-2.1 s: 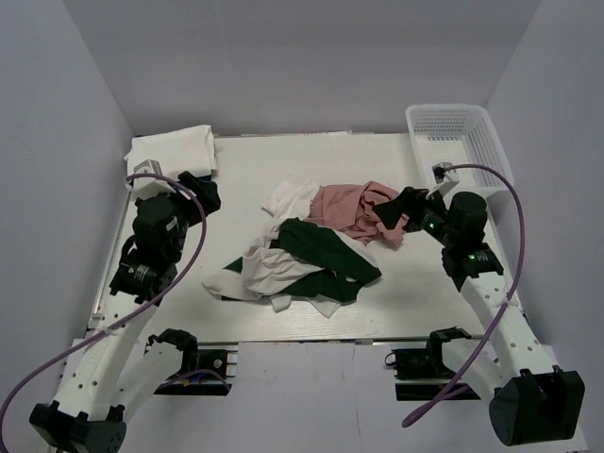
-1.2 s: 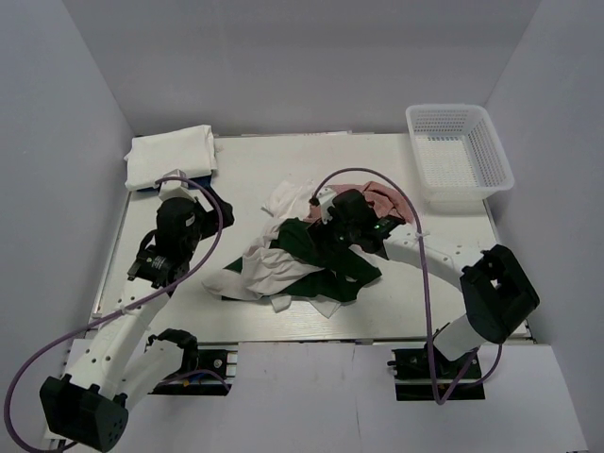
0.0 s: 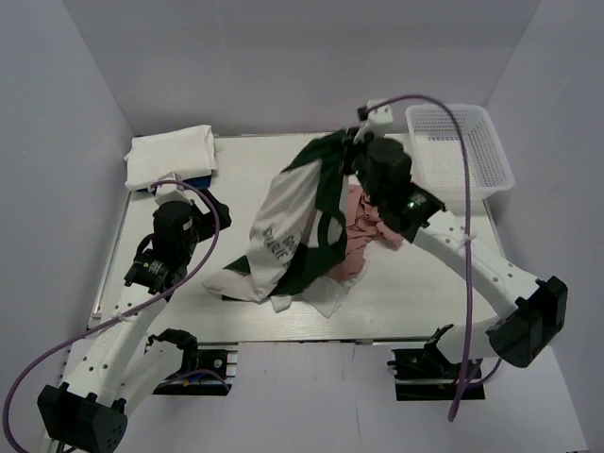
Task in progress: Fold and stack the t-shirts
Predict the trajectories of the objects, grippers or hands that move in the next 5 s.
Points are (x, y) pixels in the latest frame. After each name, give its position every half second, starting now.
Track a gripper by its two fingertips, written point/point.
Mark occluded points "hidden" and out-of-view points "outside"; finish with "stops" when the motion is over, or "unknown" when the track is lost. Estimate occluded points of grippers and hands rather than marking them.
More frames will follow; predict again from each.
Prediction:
green and white t-shirt: (293, 225) (370, 145) (447, 121) (455, 133) (441, 146) (431, 154) (431, 154) (434, 154) (440, 151) stops
robot's left gripper: (197, 219)/(226, 206) (193, 219)/(222, 205) (194, 222)/(223, 208) (192, 227)/(222, 212) (193, 229)/(222, 214) (193, 229)/(222, 214) (193, 229)/(222, 215) (194, 230)/(223, 216) (195, 231)/(224, 217) (198, 230)/(227, 217) (209, 229)/(237, 217)
robot's right gripper: (341, 141)/(341, 141) outside (541, 2)/(541, 2) (457, 104)/(487, 107) (414, 141)/(441, 135) (421, 161)/(421, 161) (411, 163)/(435, 157) (422, 159)/(422, 159) (470, 139)/(470, 139) (439, 154)/(467, 160) (364, 166)/(389, 161)

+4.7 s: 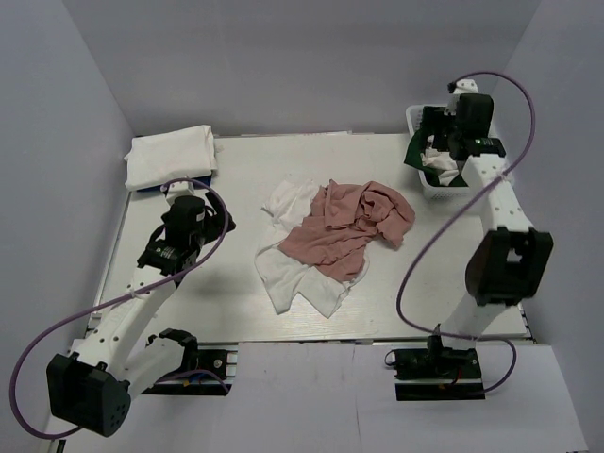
pink t-shirt: (346, 226) (346, 226) (338, 227) (356, 168) (408, 113) (473, 102) (469, 137) (459, 153) stops
white t-shirt with robot print: (307, 248) (307, 248) (305, 248) (306, 248) (306, 248) (306, 248) (306, 248) (306, 248) (306, 248) (306, 247) (310, 232)
robot's left gripper: (200, 228)/(229, 215) (215, 234)/(242, 224) (221, 238)/(248, 227) (219, 236)/(246, 225) (219, 239)/(246, 228) (218, 238)/(245, 227) (221, 233)/(249, 222) (240, 269)/(266, 259) (263, 302)/(289, 298) (285, 310)/(290, 309) (269, 276)/(269, 276)
robot's right gripper: (420, 138)/(451, 138) (360, 203)/(386, 201) (365, 214)/(365, 214) (367, 138)/(369, 137) (450, 21)/(452, 21) (512, 20)/(514, 21) (450, 137)/(478, 141) (396, 131)/(427, 133) (341, 250)/(367, 249) (345, 271)/(373, 270) (357, 258)/(357, 258)

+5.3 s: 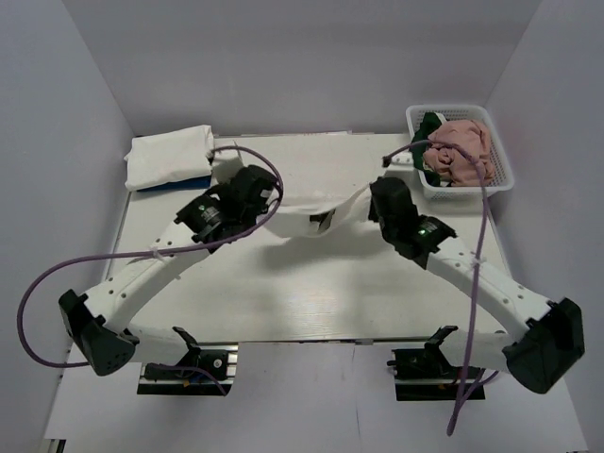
white t-shirt with robot print: (313, 213) (319, 191) (304, 210) (316, 242) (324, 254) (323, 250) (318, 255) (314, 263) stops
robot's left gripper: (249, 197)/(249, 197) (168, 132)/(168, 132) (127, 126)/(127, 126) (223, 142)/(223, 142) (219, 190)/(245, 182) (228, 220)/(257, 212) (226, 265)/(254, 255) (206, 251)/(235, 237) (224, 239)/(253, 232) (228, 248)/(257, 245) (228, 248)/(257, 244)
robot's right gripper: (379, 198)/(379, 198) (453, 131)/(453, 131) (496, 144)/(496, 144) (398, 131)/(398, 131) (354, 183)/(383, 181) (372, 241)/(400, 247) (366, 270)/(392, 279) (362, 257)/(390, 262) (371, 190)/(397, 189) (379, 196)/(380, 196) (376, 193)/(376, 193)

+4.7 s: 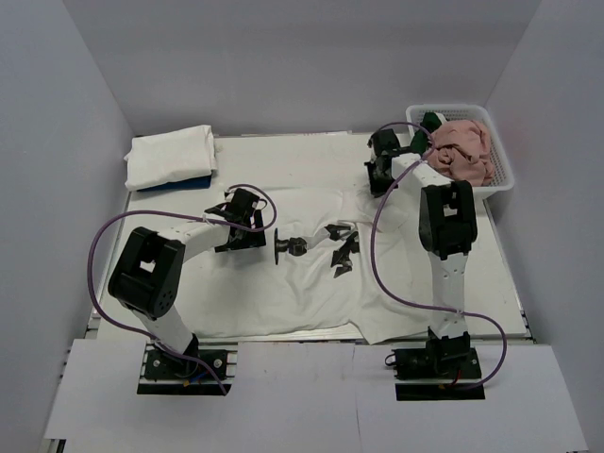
white t-shirt with robot print: (313, 264) (313, 264) (313, 264) (315, 259) (318, 253) (319, 252) (319, 252) (319, 251) (322, 246) stops
robot's left gripper: (228, 248)/(257, 244) (229, 247)/(258, 243) (231, 245)/(260, 241) (231, 245)/(259, 240) (230, 243)/(258, 239) (229, 243)/(257, 237) (228, 242)/(257, 237) (228, 242)/(257, 237) (228, 242)/(257, 237) (227, 240)/(256, 236) (256, 179)/(284, 176)
robot's right gripper: (377, 196)/(377, 196) (364, 178)/(378, 177) (356, 192)/(377, 191) (370, 183)/(371, 183) (367, 165)/(387, 163) (366, 212)/(390, 205) (379, 204)/(392, 199) (388, 176)/(388, 176) (379, 141)/(393, 130) (360, 147)/(386, 138) (357, 204)/(382, 206)

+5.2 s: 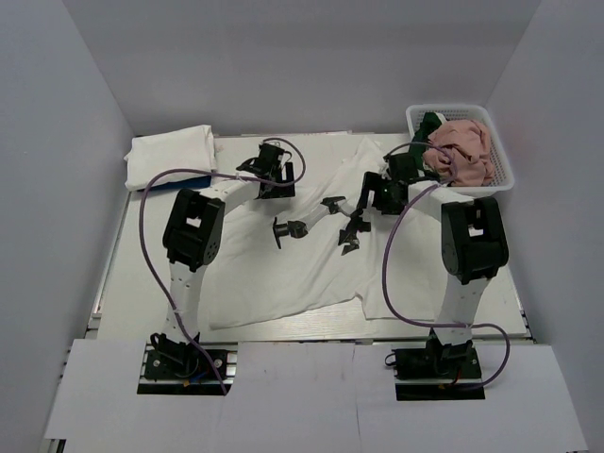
white t-shirt with robot print: (323, 243) (323, 247) (318, 253) (317, 252) (315, 247) (313, 236) stops
robot's left gripper: (262, 195)/(289, 193) (247, 192)/(273, 186) (239, 201)/(265, 195) (214, 203)/(243, 194) (207, 220)/(234, 211) (212, 193)/(237, 186) (204, 200)/(233, 189) (189, 266)/(215, 247) (189, 261)/(214, 242) (190, 260)/(215, 240) (189, 276)/(212, 253)
robot's right gripper: (359, 207)/(382, 212) (381, 222)/(403, 233) (375, 224)/(400, 232) (348, 170)/(373, 172) (347, 165)/(370, 167) (356, 150)/(378, 151) (339, 160)/(365, 155) (373, 195)/(399, 198) (378, 187)/(403, 194) (377, 188)/(401, 195) (391, 200)/(417, 209)

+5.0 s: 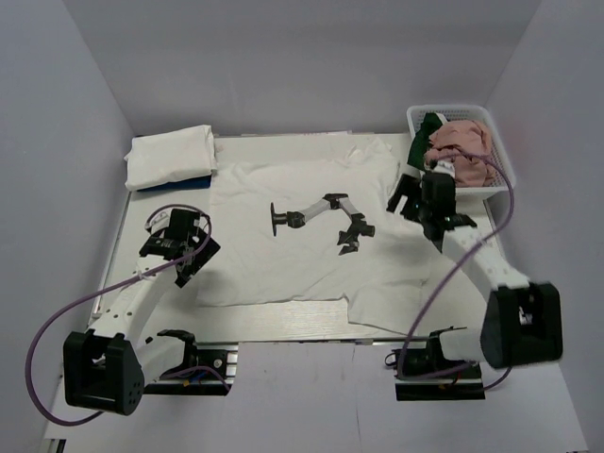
white t-shirt with robot print: (313, 235) (313, 235) (314, 234) (314, 232) (315, 221) (314, 209) (314, 205) (314, 204) (313, 202) (314, 208) (312, 219)
robot's left gripper: (189, 276)/(212, 253) (198, 325)/(215, 302) (205, 305)/(205, 305) (206, 298)/(206, 298) (208, 264)/(208, 264) (207, 230)/(207, 230) (195, 215)/(213, 192) (190, 227)/(211, 204) (192, 226)/(216, 206) (220, 245)/(244, 229) (210, 273)/(234, 255)
robot's right gripper: (391, 200)/(417, 209) (386, 269)/(414, 279) (373, 312)/(404, 318) (385, 319)/(385, 319) (377, 255)/(377, 255) (375, 208)/(375, 208) (355, 187)/(382, 190) (340, 198)/(364, 203) (331, 164)/(354, 171) (377, 216)/(402, 225) (379, 257)/(403, 268)

